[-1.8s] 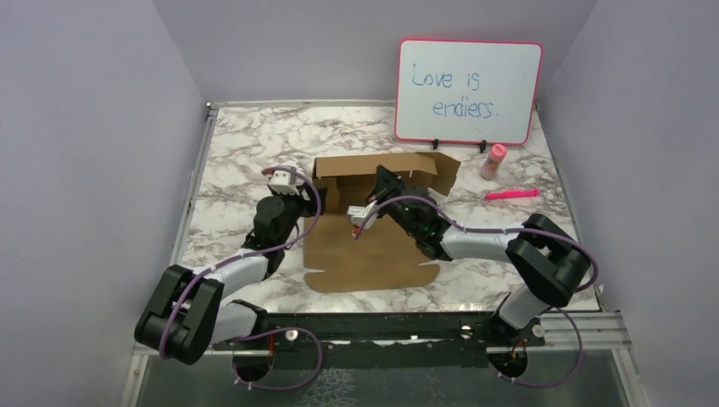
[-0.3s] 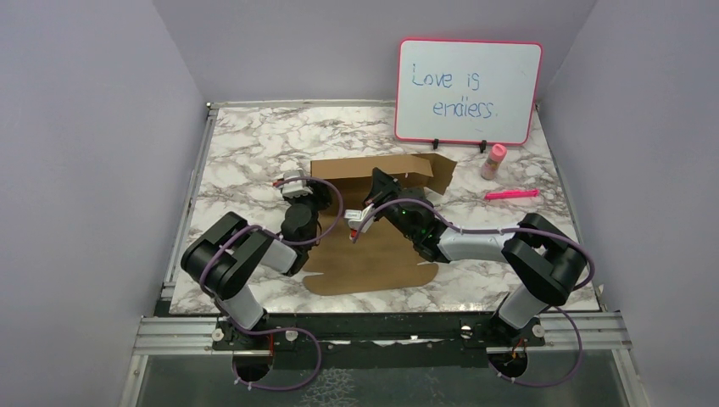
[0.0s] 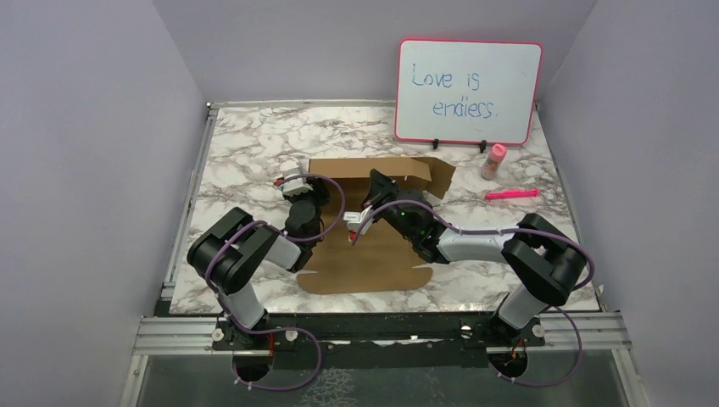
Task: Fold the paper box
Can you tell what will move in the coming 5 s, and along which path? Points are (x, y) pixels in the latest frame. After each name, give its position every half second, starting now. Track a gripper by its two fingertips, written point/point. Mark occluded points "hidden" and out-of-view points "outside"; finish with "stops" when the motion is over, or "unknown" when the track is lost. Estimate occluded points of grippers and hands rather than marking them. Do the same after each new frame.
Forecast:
brown cardboard box: (370, 221) (366, 221) (365, 221) (364, 221) (362, 225) (362, 225) (362, 225) (362, 225) (359, 225) (355, 225) (353, 226)
robot's left gripper: (305, 176)/(316, 173) (304, 174)/(312, 170) (301, 175)/(309, 170) (299, 177)/(311, 168) (288, 185)/(310, 174) (281, 198)/(311, 191) (290, 195)/(318, 190) (293, 188)/(314, 182) (295, 185)/(306, 180) (298, 183)/(305, 179) (284, 195)/(302, 185)

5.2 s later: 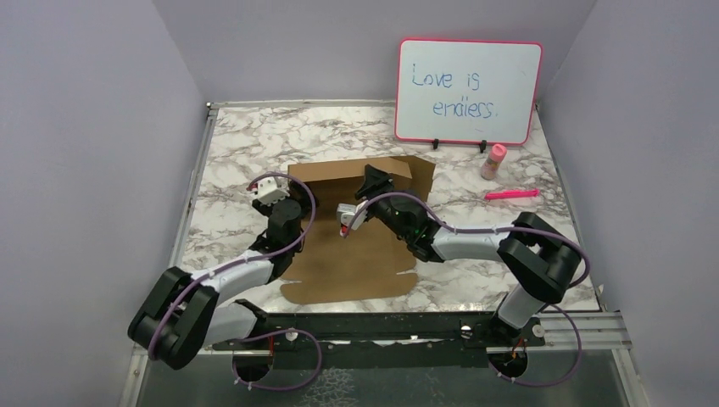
robot's left gripper: (282, 196)/(306, 184) (277, 211)/(305, 200) (265, 169)/(299, 161) (265, 169)/(298, 163) (275, 174)/(305, 170) (281, 175)/(309, 172) (281, 175)/(309, 172) (282, 175)/(310, 171) stops
robot's right gripper: (364, 178)/(365, 166) (366, 181)/(375, 160) (374, 175)/(396, 152) (390, 154)/(414, 146) (380, 166)/(393, 164) (377, 170)/(387, 170) (387, 175)/(404, 175) (399, 195)/(415, 197) (398, 202)/(409, 205) (388, 196)/(394, 196) (376, 199)/(385, 197)

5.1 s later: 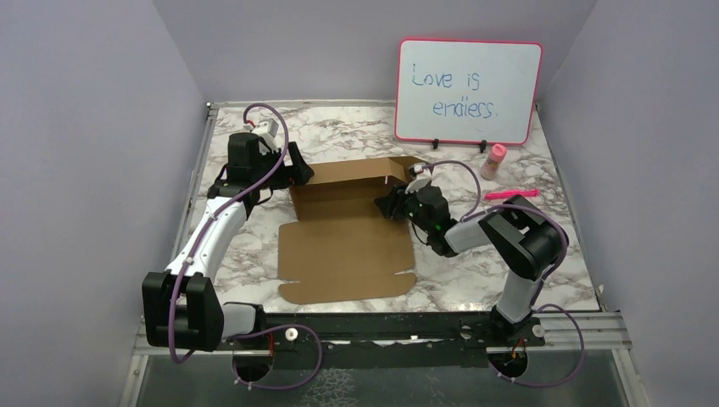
robot's left gripper: (287, 175)/(313, 171) (276, 167)/(304, 164) (300, 170)/(330, 172) (345, 200)/(375, 208) (367, 203)/(396, 214) (375, 206)/(403, 218) (380, 196)/(407, 207) (373, 194)/(395, 199) (364, 197)/(385, 200) stops
robot's right gripper: (375, 200)/(386, 198) (382, 193)/(398, 187) (413, 181)/(433, 175) (420, 170)/(437, 164) (420, 170)/(423, 169) (421, 173)/(422, 172) (420, 173)/(422, 172) (420, 172)/(421, 172) (420, 174)/(421, 173) (416, 181)/(418, 180) (411, 188)/(413, 187)

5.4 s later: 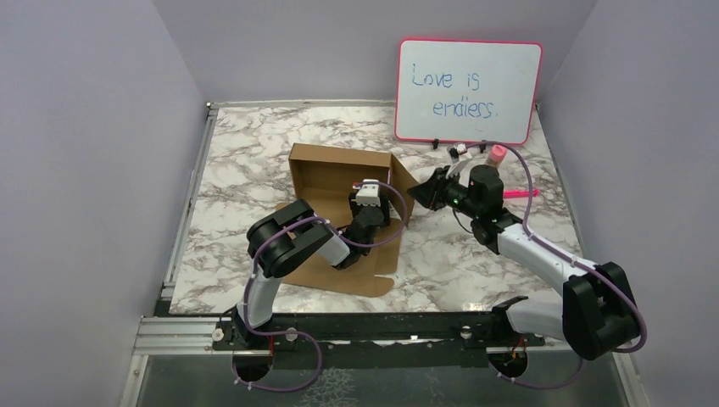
robot's left gripper: (368, 201)/(385, 202) (368, 200)/(385, 201) (368, 200)/(384, 201) (368, 201)/(385, 202) (368, 201)/(386, 203) (368, 201)/(385, 202) (368, 201)/(385, 202) (367, 200)/(385, 201) (361, 203)/(384, 205) (358, 218)/(382, 223) (367, 221)/(389, 228)
robot's right gripper: (408, 190)/(410, 189) (397, 198)/(405, 193) (391, 204)/(398, 197) (399, 198)/(412, 187) (421, 179)/(439, 171) (434, 163)/(453, 160) (409, 193)/(422, 187) (403, 191)/(415, 185) (406, 200)/(417, 195) (405, 204)/(416, 199) (403, 207)/(414, 202)

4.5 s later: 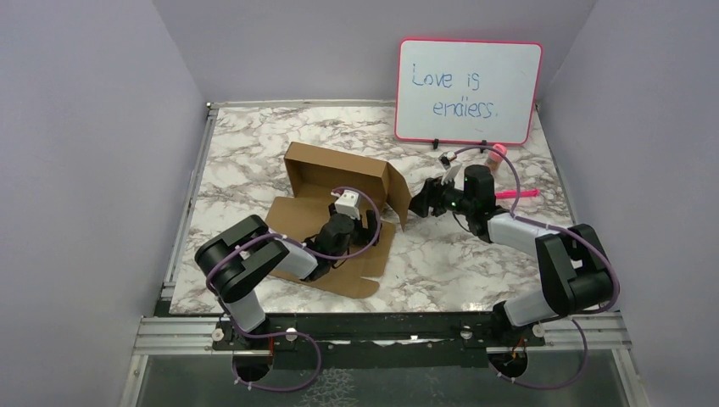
robot's left gripper: (358, 218)/(381, 223) (367, 221)/(389, 228) (368, 220)/(391, 227) (366, 223)/(389, 229) (367, 228)/(389, 234) (356, 220)/(374, 224) (337, 228)/(350, 229) (344, 229)/(355, 229) (348, 231)/(360, 231) (352, 234)/(363, 235) (351, 228)/(367, 232)
robot's right gripper: (405, 204)/(416, 199) (403, 207)/(414, 202) (402, 207)/(413, 203) (401, 203)/(411, 198) (396, 209)/(406, 204) (395, 209)/(405, 203) (385, 212)/(397, 202) (374, 208)/(387, 195) (367, 198)/(381, 188) (365, 194)/(372, 188) (363, 193)/(371, 186)

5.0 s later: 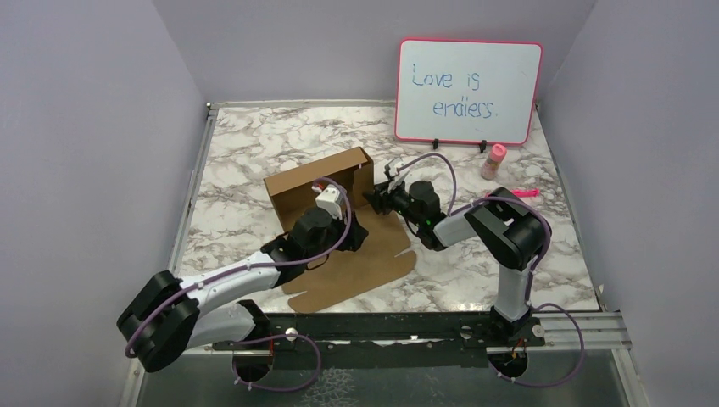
robot's left gripper: (351, 227)/(367, 231) (338, 166)/(361, 174) (306, 136)/(329, 139) (320, 144)/(340, 147) (333, 150)/(350, 153) (336, 151)/(351, 154) (337, 150)/(352, 153) (343, 154)/(356, 156) (332, 148)/(347, 148) (335, 151)/(349, 149) (342, 155)/(355, 153)
robot's right gripper: (363, 193)/(371, 186) (361, 192)/(370, 185) (357, 189)/(365, 181) (352, 188)/(359, 180) (354, 185)/(359, 179) (354, 183)/(364, 171) (349, 176)/(360, 161) (349, 177)/(356, 167) (344, 171)/(350, 161) (340, 171)/(346, 161) (348, 171)/(354, 163)

